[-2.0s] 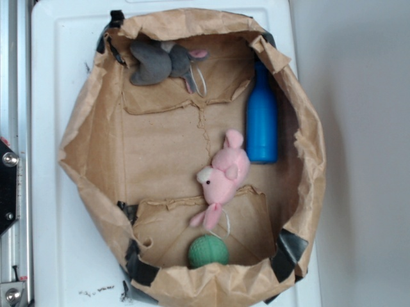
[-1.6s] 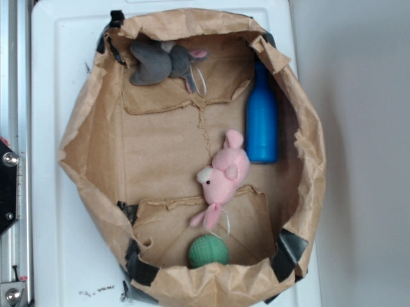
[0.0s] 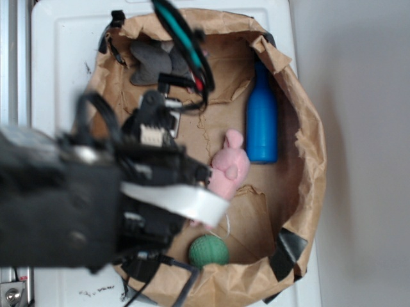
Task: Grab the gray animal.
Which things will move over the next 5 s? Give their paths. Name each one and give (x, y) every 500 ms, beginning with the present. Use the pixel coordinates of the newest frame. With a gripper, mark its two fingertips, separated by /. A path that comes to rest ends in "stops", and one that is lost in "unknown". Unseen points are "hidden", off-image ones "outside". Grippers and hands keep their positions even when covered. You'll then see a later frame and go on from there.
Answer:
black robot gripper: (169, 115)/(145, 242) (178, 120)/(145, 217) (169, 73)/(135, 180) (165, 54)/(136, 161) (172, 47)/(146, 148) (179, 41)/(156, 136) (187, 36)/(172, 125) (189, 35)/(177, 124) (180, 35)/(159, 126) (179, 31)/(158, 117) (184, 40)/(169, 127)

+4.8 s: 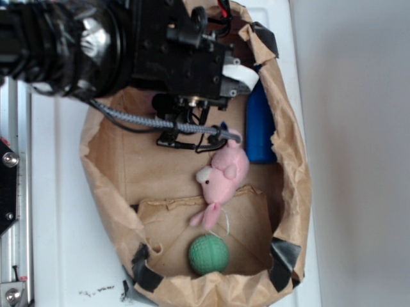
gray plush rabbit: hidden hidden (166, 65) (157, 65) hidden hidden hidden hidden hidden hidden hidden
black robot gripper: (185, 37)/(169, 123) (183, 44)/(169, 132) (181, 51)/(168, 142) (167, 55)/(158, 121) (179, 47)/(172, 125) (190, 45)/(180, 128) (194, 44)/(180, 129) (175, 39)/(156, 132) (167, 30)/(148, 123) (183, 28)/(170, 114) (190, 33)/(180, 116)

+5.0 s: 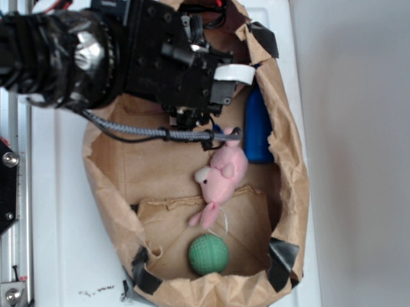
black robot gripper: (190, 33)/(180, 116) (185, 44)/(178, 103) (181, 54)/(176, 90) (152, 70)/(146, 103) (149, 77)/(142, 109) (166, 63)/(159, 110) (181, 42)/(174, 115) (188, 38)/(181, 113) (184, 55)/(179, 103) (176, 69)/(173, 96) (155, 72)/(151, 100)

